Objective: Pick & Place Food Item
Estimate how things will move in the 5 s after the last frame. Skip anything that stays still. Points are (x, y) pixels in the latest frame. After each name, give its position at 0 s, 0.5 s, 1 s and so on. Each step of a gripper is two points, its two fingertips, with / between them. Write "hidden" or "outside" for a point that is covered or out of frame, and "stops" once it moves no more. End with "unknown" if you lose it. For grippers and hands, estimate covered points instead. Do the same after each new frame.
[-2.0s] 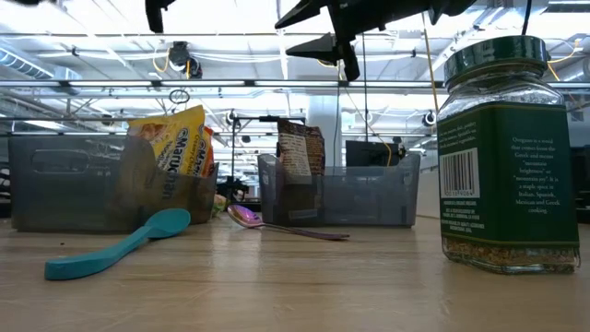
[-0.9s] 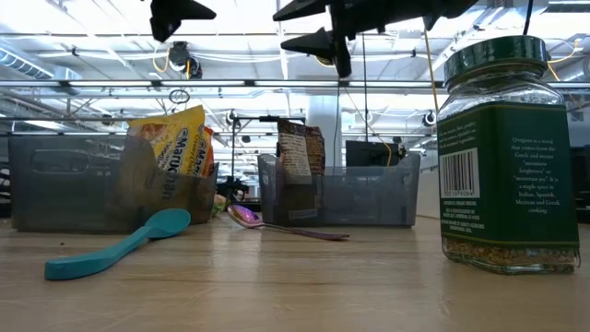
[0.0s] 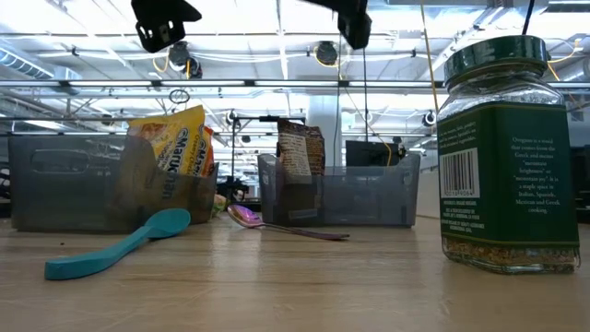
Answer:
robot's left gripper: (200, 17)/outside outside outside outside outside outside outside outside outside outside outside
robot's right gripper: outside outside outside outside outside/(429, 1) outside outside outside outside outside outside/(405, 19)

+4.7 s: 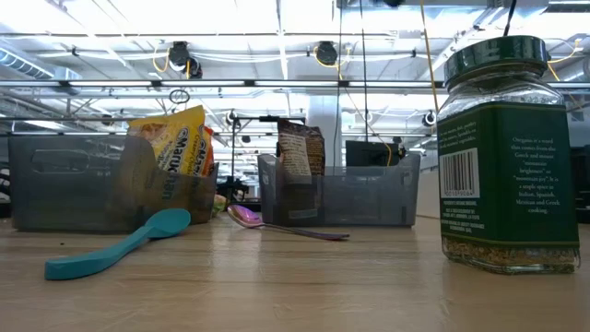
green oregano jar: (509, 156) (509, 156) (509, 156) (509, 156) (508, 155) (491, 153) (492, 117) (493, 81) hidden hidden hidden
robot's right gripper: outside outside/(421, 12) outside/(489, 58) (573, 86)/(498, 136) outside/(499, 178) (467, 199)/(414, 226) (467, 223)/(419, 240) (472, 182)/(429, 212) outside outside outside

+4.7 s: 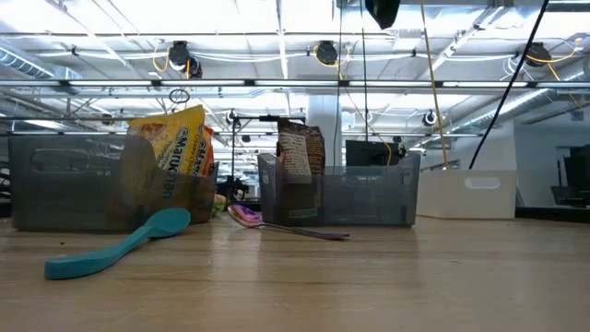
green oregano jar: hidden hidden hidden (348, 0) (347, 0) (346, 0) (346, 0) (346, 0) (326, 0) (327, 28) (334, 63)
robot's left gripper: outside outside outside outside outside outside outside outside outside outside (346, 28)/(353, 5)
robot's right gripper: outside outside outside outside outside outside outside outside outside/(330, 15) outside/(386, 30) (399, 20)/(400, 56)

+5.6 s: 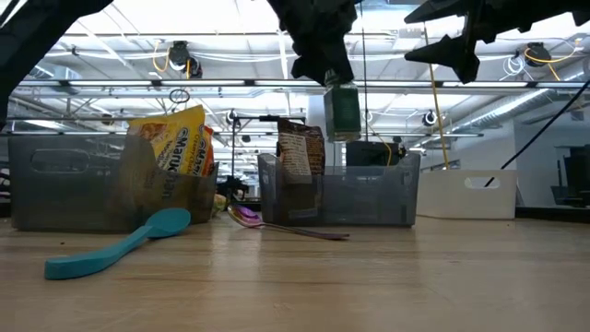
green oregano jar: (342, 104) (343, 122) (341, 145) (341, 159) (342, 165) (343, 175) (346, 179) stops
robot's left gripper: (341, 89)/(350, 76) (345, 100)/(357, 88) (338, 127)/(351, 117) (342, 138)/(355, 129) (339, 145)/(349, 137) (342, 154)/(350, 148) (345, 162)/(353, 156) (339, 169)/(351, 162) (340, 163)/(352, 155) (352, 108)/(364, 95) (324, 5)/outside
robot's right gripper: (404, 23)/(406, 57) (404, 25)/(407, 58) (404, 25)/(407, 58) (404, 25)/(407, 58) (404, 29)/(407, 62) (407, 46)/(411, 79) (406, 46)/(411, 78) (406, 46)/(411, 78) (406, 46)/(411, 78) (406, 46)/(411, 78) (410, 63)/(416, 93)

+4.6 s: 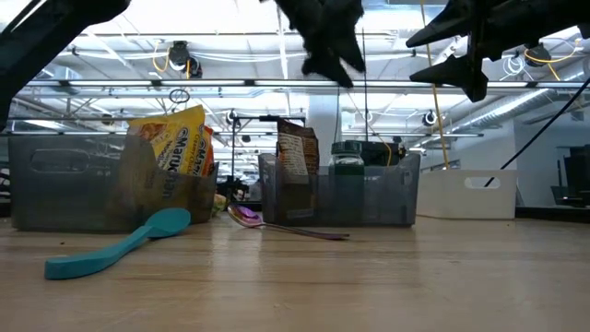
robot's left gripper: (351, 87)/(362, 72) outside (292, 4)/outside (239, 14)/outside (174, 17)/outside (169, 4)/outside (183, 27)/(192, 4) (171, 96)/(186, 73) (145, 150)/(166, 135) (145, 174)/(164, 159) (143, 202)/(159, 185)
robot's right gripper: (406, 46)/(411, 78) (410, 65)/(416, 96) (404, 36)/(404, 71) (402, 42)/(405, 75) (401, 41)/(406, 74) (401, 48)/(408, 80) (397, 51)/(405, 80) (391, 44)/(393, 75) (382, 50)/(384, 80) (345, 41)/(350, 68) (330, 49)/(335, 75)

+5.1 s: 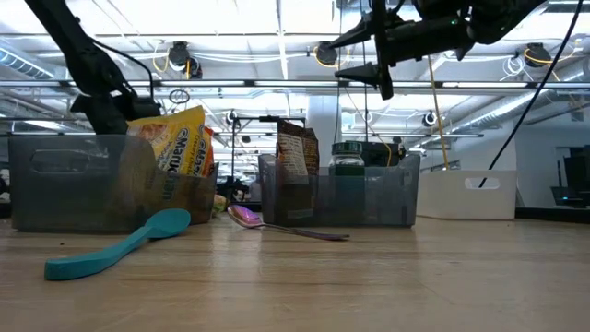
yellow and pink ramen packet: (194, 204) (194, 203) (190, 197) (188, 196) hidden (193, 107) (211, 55) (242, 34) (255, 26) (257, 22) (260, 18)
robot's left gripper: (145, 205)/(161, 188) (149, 207)/(163, 192) (154, 201)/(159, 197) (158, 194)/(159, 194) (168, 149)/(168, 149) (181, 88)/(182, 88) (199, 35)/(199, 35) (233, 9)/(233, 9) (249, 4)/(249, 3) outside outside
robot's right gripper: (329, 48)/(335, 74) (329, 45)/(335, 71) (329, 44)/(335, 71) (329, 45)/(335, 71) (329, 44)/(334, 70) (329, 37)/(332, 64) outside/(324, 26) outside/(307, 26) outside/(283, 31) (279, 11)/(281, 43) outside/(277, 29)

